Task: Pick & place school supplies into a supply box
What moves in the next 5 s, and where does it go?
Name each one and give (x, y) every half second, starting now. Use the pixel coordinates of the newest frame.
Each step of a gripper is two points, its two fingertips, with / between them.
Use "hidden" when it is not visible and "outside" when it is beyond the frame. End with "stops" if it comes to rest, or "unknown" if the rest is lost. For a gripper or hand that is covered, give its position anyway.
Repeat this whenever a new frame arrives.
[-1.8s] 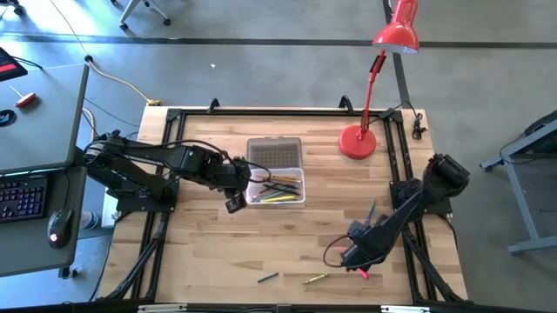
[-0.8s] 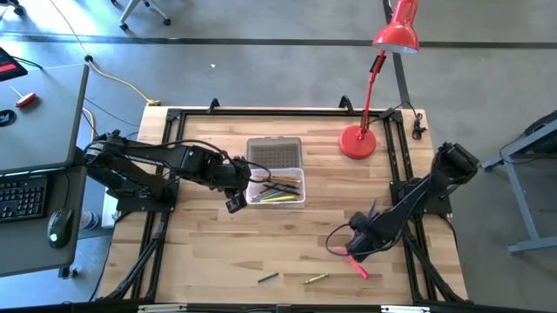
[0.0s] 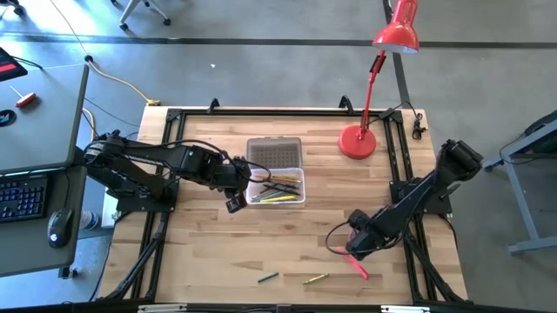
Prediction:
purple-handled scissors: (366, 223) (366, 223) (366, 222) (332, 210) (294, 197) (281, 185) (279, 183) (283, 186) stops
robot's left gripper: (241, 182)/(243, 187) (241, 182)/(243, 187) (241, 182)/(243, 187) (244, 182)/(246, 187) (244, 182)/(246, 187) (245, 182)/(247, 187) (245, 182)/(246, 187) (245, 182)/(246, 187) (244, 182)/(246, 187) (239, 189)/(241, 194) (238, 206)/(240, 210)
robot's right gripper: (364, 238)/(365, 237) (366, 238)/(370, 234) (366, 236)/(369, 233) (338, 215)/(338, 215) (295, 198)/(295, 198) (288, 179)/(288, 179) (289, 180)/(289, 180) (292, 180)/(290, 178) (286, 172)/(284, 169) (313, 235)/(312, 231) (351, 251)/(352, 246)

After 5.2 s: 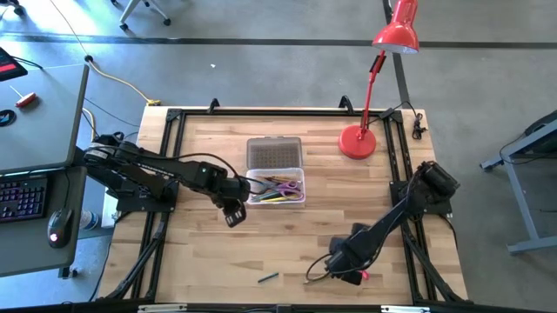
pink marker: (353, 263) (353, 263) (352, 264) (344, 255) (323, 233) (303, 211) (301, 207) (300, 211) (294, 218) (285, 208) (276, 180)
robot's left gripper: (236, 207)/(238, 211) (236, 206)/(238, 210) (236, 206)/(238, 210) (237, 206)/(239, 210) (237, 206)/(239, 210) (237, 206)/(239, 210) (237, 206)/(239, 210) (238, 206)/(239, 210) (238, 206)/(239, 210) (240, 206)/(241, 210) (246, 228)/(246, 233)
robot's right gripper: (355, 258)/(356, 253) (346, 259)/(348, 253) (342, 267)/(343, 261) (321, 249)/(321, 248) (306, 231)/(306, 231) (274, 180)/(274, 180) (299, 202)/(299, 198) (312, 213)/(312, 207) (312, 214)/(312, 211) (292, 209)/(292, 207) (288, 185)/(288, 182)

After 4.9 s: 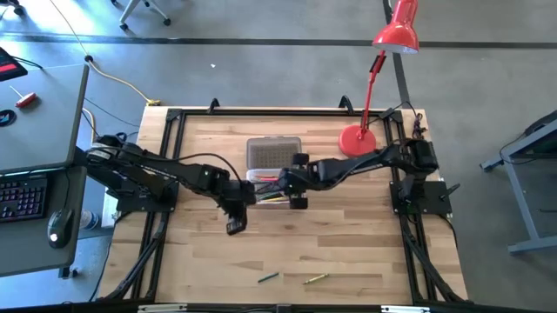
dark green crayon: (268, 277) (268, 277) (268, 277) (268, 277) (268, 277) (268, 277) (268, 277) (269, 276) (272, 262) (276, 256) hidden
robot's left gripper: (245, 218)/(246, 223) (261, 241)/(261, 246) (253, 262)/(253, 267) (263, 271)/(263, 277) (268, 272)/(269, 278) (270, 272)/(270, 278) (268, 277)/(269, 283) (266, 272)/(267, 277) (269, 258)/(269, 260) (273, 252)/(273, 254) (276, 222)/(276, 224)
robot's right gripper: (289, 183)/(289, 181) (291, 186)/(290, 182) (290, 193)/(289, 187) (281, 192)/(280, 186) (285, 193)/(285, 187) (291, 194)/(291, 188) (291, 194)/(290, 188) (291, 194)/(290, 188) (290, 196)/(290, 190) (299, 211)/(298, 205) (314, 226)/(313, 219)

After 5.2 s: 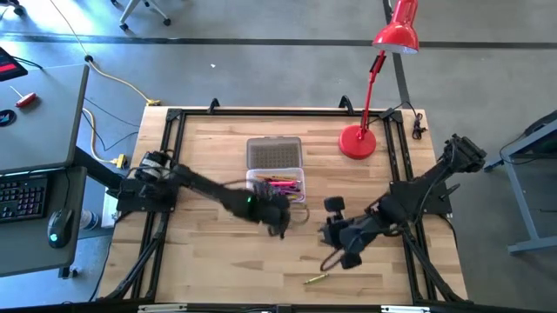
yellow-green pencil: (316, 279) (316, 279) (316, 279) (317, 279) (315, 277) (302, 246) (287, 201) (285, 199) stops
robot's left gripper: (280, 205)/(281, 207) (272, 191)/(273, 194) (271, 191)/(273, 198) (267, 190)/(269, 195) (255, 205)/(256, 207) (234, 234)/(235, 236) (236, 225)/(237, 227) (251, 223)/(252, 225) (260, 217)/(261, 218) (259, 221)/(260, 222) (261, 213)/(261, 213)
robot's right gripper: (321, 239)/(319, 232) (332, 269)/(329, 263) (322, 285)/(319, 279) (324, 278)/(321, 273) (323, 275)/(321, 271) (309, 258)/(309, 257) (290, 189)/(290, 189) (290, 188)/(290, 184) (293, 152)/(295, 149) (289, 127)/(289, 127) (290, 137)/(290, 137)

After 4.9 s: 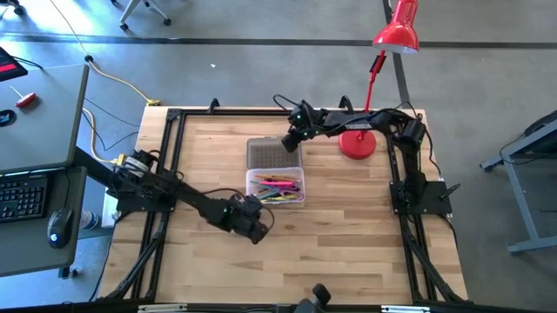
pink marker: (277, 183) (272, 184) (270, 186) (268, 188) (267, 189) (267, 189) (266, 190) (265, 190) (265, 190) hidden hidden
robot's right gripper: (290, 136)/(290, 136) (287, 129)/(287, 129) (291, 134)/(291, 134) (285, 141)/(285, 141) (286, 133)/(286, 133) (290, 140)/(290, 140) (287, 150)/(287, 150) (283, 151)/(283, 151) (278, 160)/(278, 160) (277, 184)/(277, 184) (288, 176)/(288, 176)

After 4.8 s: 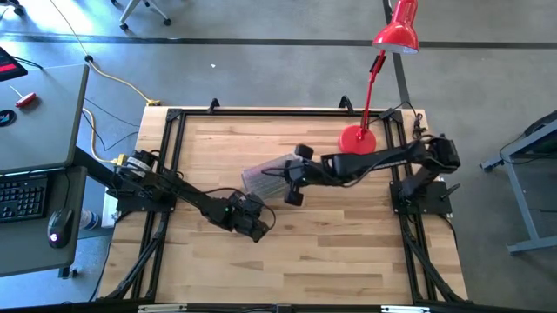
robot's left gripper: (261, 210)/(261, 210) (257, 194)/(257, 194) (257, 187)/(257, 187) (239, 168)/(239, 168) (205, 170)/(205, 171) (208, 186)/(208, 187) (213, 201)/(213, 202) stops
robot's right gripper: (282, 174)/(282, 174) (294, 168)/(294, 168) (296, 174)/(296, 174) (303, 168)/(303, 168) (345, 185)/(345, 185) (355, 197)/(355, 197) (352, 189)/(352, 189) (353, 195)/(353, 195) (355, 199)/(355, 199) (356, 197)/(356, 197) (350, 185)/(350, 185)

